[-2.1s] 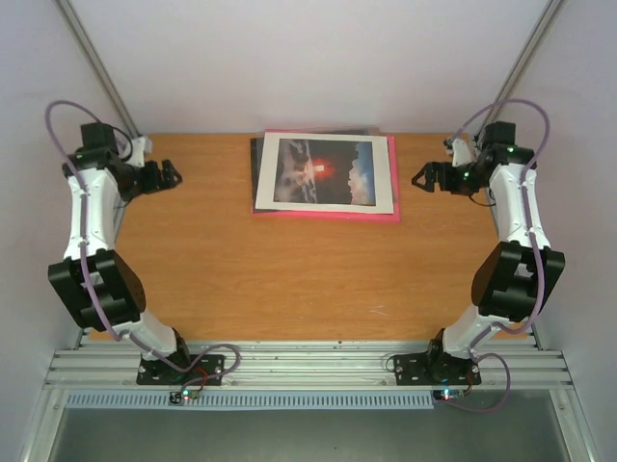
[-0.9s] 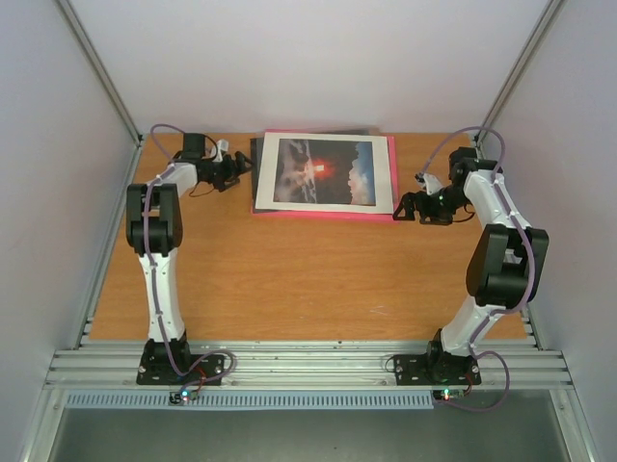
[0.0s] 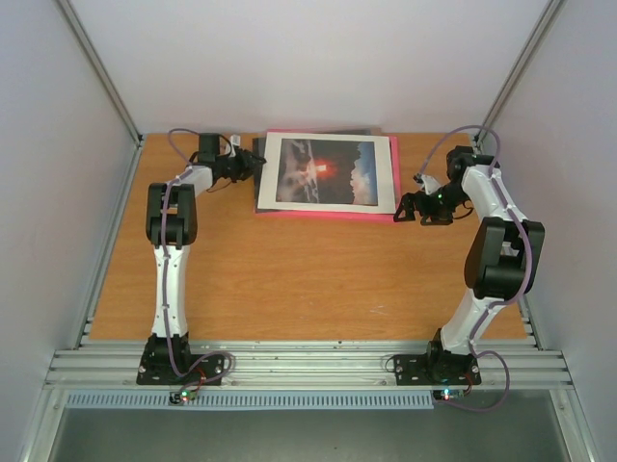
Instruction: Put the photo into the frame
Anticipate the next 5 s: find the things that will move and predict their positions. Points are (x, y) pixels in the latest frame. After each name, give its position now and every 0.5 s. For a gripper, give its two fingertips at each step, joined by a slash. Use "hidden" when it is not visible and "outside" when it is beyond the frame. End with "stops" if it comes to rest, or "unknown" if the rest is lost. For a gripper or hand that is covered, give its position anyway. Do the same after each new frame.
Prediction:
pink picture frame: (330, 175) (330, 175) (330, 175) (332, 175) (332, 175) (332, 175) (331, 175) (328, 176) (315, 181) stops
white mat board: (328, 172) (321, 172) (293, 174) (289, 176) (295, 178) (294, 180) (294, 180) (292, 180) (296, 181) (292, 180) (281, 176)
sunset photo: (316, 171) (310, 171) (281, 171) (277, 173) (283, 174) (282, 176) (283, 176) (283, 176) (290, 175) (287, 175) (276, 172)
clear plastic sheet: (322, 169) (316, 170) (287, 171) (282, 172) (288, 173) (287, 175) (287, 175) (287, 175) (293, 175) (290, 175) (279, 170)
brown backing board: (324, 170) (324, 170) (324, 170) (324, 170) (325, 170) (325, 170) (324, 171) (322, 171) (308, 176) (298, 176) hidden
robot's left gripper: (263, 166)/(267, 161) (258, 163)/(258, 163) (221, 166)/(221, 166) (224, 167)/(224, 167) (228, 168)/(228, 168) (228, 172)/(228, 172) (229, 173)/(229, 173) (238, 172)/(241, 166) (246, 169)/(250, 162) (243, 168)/(247, 161) (231, 172)/(236, 162)
robot's right gripper: (397, 226)/(418, 217) (397, 226)/(418, 217) (397, 225)/(417, 216) (395, 199)/(415, 191) (375, 167)/(398, 159) (368, 156)/(391, 146) (361, 158)/(386, 151) (358, 157)/(379, 155) (347, 159)/(361, 162) (343, 158)/(352, 164) (339, 151)/(339, 152)

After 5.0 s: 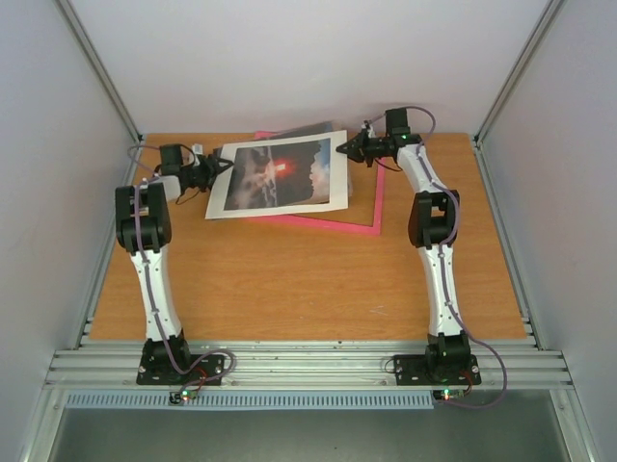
pink picture frame: (314, 181) (314, 181) (314, 181) (314, 181) (314, 181) (314, 181) (313, 179) (333, 181) (366, 179) (390, 181) (369, 188)
white mat board: (280, 175) (240, 198) (221, 225) (217, 234) (217, 234) (217, 234) (215, 231) (215, 224) stops
sunset photo: (275, 171) (235, 193) (214, 218) (210, 227) (210, 227) (210, 227) (210, 226) (209, 222) stops
clear plastic sheet: (278, 169) (237, 192) (217, 219) (213, 228) (213, 228) (213, 228) (212, 226) (211, 221) stops
robot's left gripper: (229, 173)/(234, 163) (173, 200)/(186, 183) (134, 248)/(155, 230) (171, 235)/(197, 238) (213, 227)/(235, 243) (243, 246)/(258, 270) (254, 244)/(265, 272) (253, 224)/(266, 249) (255, 217)/(270, 241) (262, 209)/(281, 233) (291, 181)/(300, 215)
robot's right gripper: (336, 151)/(337, 151) (290, 163)/(290, 163) (269, 186)/(269, 186) (263, 192)/(274, 190) (321, 189)/(329, 174) (341, 243)/(342, 222) (340, 232)/(340, 215) (347, 230)/(347, 225) (369, 226)/(371, 220) (392, 210)/(396, 205) (371, 211)/(374, 207)

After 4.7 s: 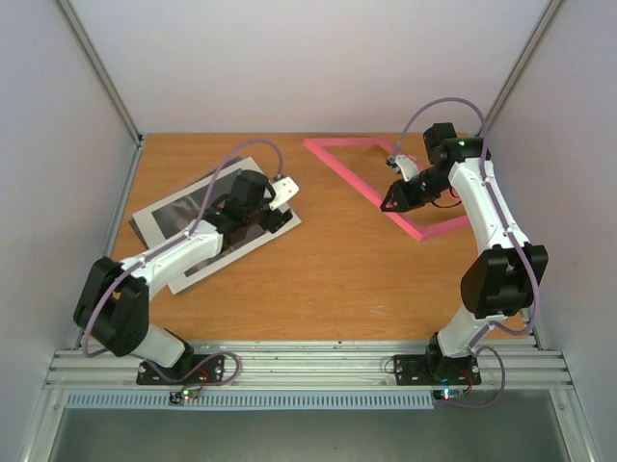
pink picture frame: (396, 183) (355, 191) (348, 187) (342, 183) (342, 161) (334, 151) (342, 177) (351, 191) (357, 203) (369, 219) (376, 228)
robot's left gripper: (269, 185)/(290, 212) (305, 177)/(308, 211) (324, 163)/(324, 185) (333, 158)/(333, 161) (329, 118)/(330, 124) (272, 130)/(278, 135) (283, 192)/(289, 192) (297, 210)/(303, 209) (300, 214)/(305, 214) (282, 205)/(307, 208) (251, 222)/(268, 249)
robot's right gripper: (384, 209)/(387, 205) (365, 211)/(367, 208) (360, 213)/(362, 211) (360, 212)/(361, 209) (431, 131)/(454, 119) (475, 144)/(506, 149) (415, 203)/(440, 207) (403, 210)/(426, 205) (406, 204)/(411, 203) (426, 220)/(431, 219) (427, 230)/(433, 229)

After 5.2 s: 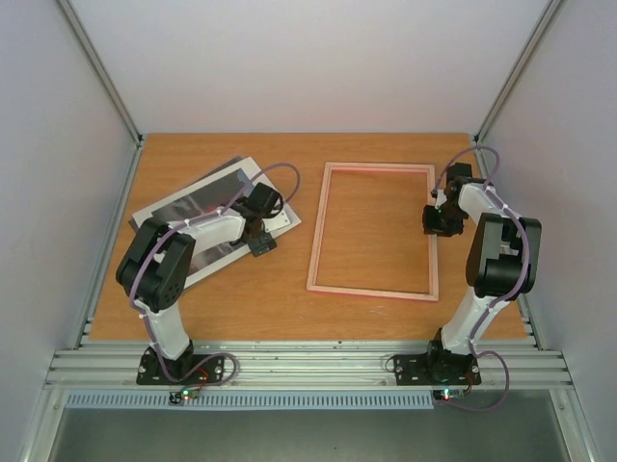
pink picture frame: (375, 229) (371, 227) (359, 223) (358, 222) (357, 223) (357, 223) (357, 223) (357, 223) (358, 223) (363, 223) (363, 223)
white mat board: (215, 223) (216, 210) (216, 209) (216, 209) (216, 209) (218, 210) (227, 213) (236, 215) (236, 214) stops
sunset photo: (209, 221) (210, 210) (211, 209) (211, 209) (211, 209) (213, 210) (222, 212) (231, 215) (231, 214) stops
clear plastic sheet: (211, 220) (212, 210) (213, 209) (213, 209) (213, 209) (215, 210) (224, 212) (232, 215) (232, 214) (229, 212) (228, 210)
robot's left gripper: (253, 218)/(266, 247) (266, 191)/(278, 214) (238, 180)/(264, 195) (169, 180)/(196, 178) (146, 182)/(169, 176) (153, 195)/(172, 188) (164, 213)/(176, 207) (173, 226)/(183, 218) (173, 226)/(184, 217) (172, 222)/(182, 214) (171, 212)/(180, 205)
robot's right gripper: (427, 232)/(432, 231) (424, 232)/(430, 231) (408, 232)/(413, 231) (407, 231)/(412, 231) (398, 233)/(419, 229) (361, 218)/(373, 209) (323, 234)/(329, 226) (290, 244)/(293, 239) (281, 253)/(282, 250) (273, 245)/(274, 242) (272, 245)/(273, 242)

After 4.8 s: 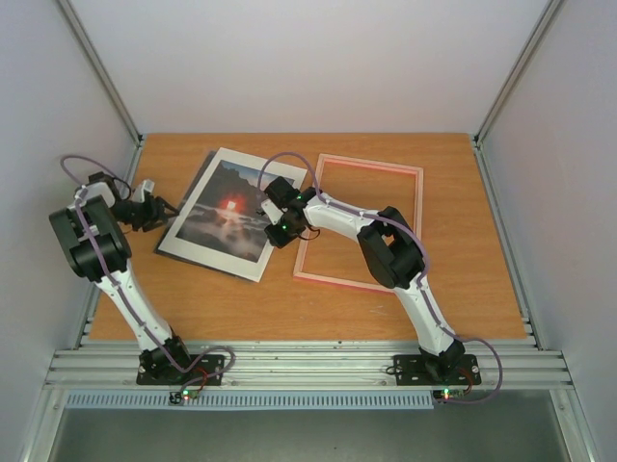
clear plastic sheet: (228, 211) (227, 208) (220, 200) (190, 168) (192, 138) (208, 128) (210, 149) (225, 160) (244, 169) (263, 177) (306, 202)
robot's left gripper: (171, 219)/(180, 212) (175, 209)/(182, 204) (180, 207)/(180, 207) (165, 169)/(165, 169) (164, 121)/(164, 121) (173, 112)/(173, 112) (178, 126)/(178, 126) (182, 130)/(182, 130) (189, 146)/(189, 146) (183, 177)/(199, 170) (172, 190)/(198, 181)
robot's right gripper: (272, 245)/(274, 242) (271, 244)/(273, 241) (269, 245)/(271, 240) (271, 206)/(286, 190) (280, 168)/(290, 172) (278, 136)/(280, 146) (282, 151)/(287, 167) (279, 149)/(284, 169) (284, 133)/(285, 140) (305, 155)/(305, 155) (341, 197)/(341, 197)

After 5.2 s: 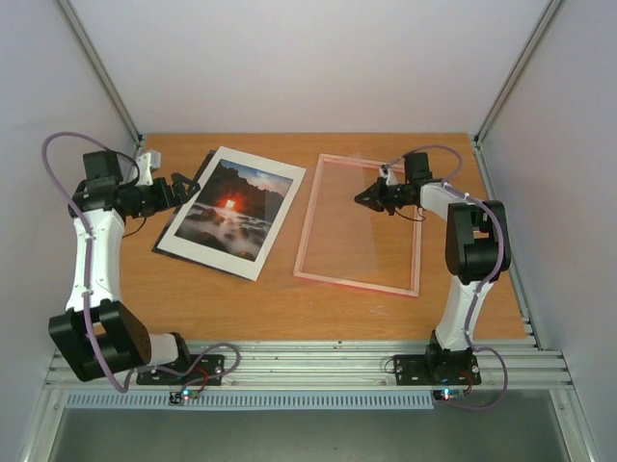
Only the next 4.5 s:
clear plastic sheet: (328, 215) (337, 216) (343, 216) (349, 216) (353, 217) (356, 221) (358, 222) stops
robot's right gripper: (356, 200)/(356, 200) (371, 200)/(371, 200) (383, 200)/(383, 200) (388, 203)/(388, 203) (391, 203)/(391, 203) (392, 206)/(392, 206) (395, 207)/(395, 207) (397, 207)/(397, 207) stops

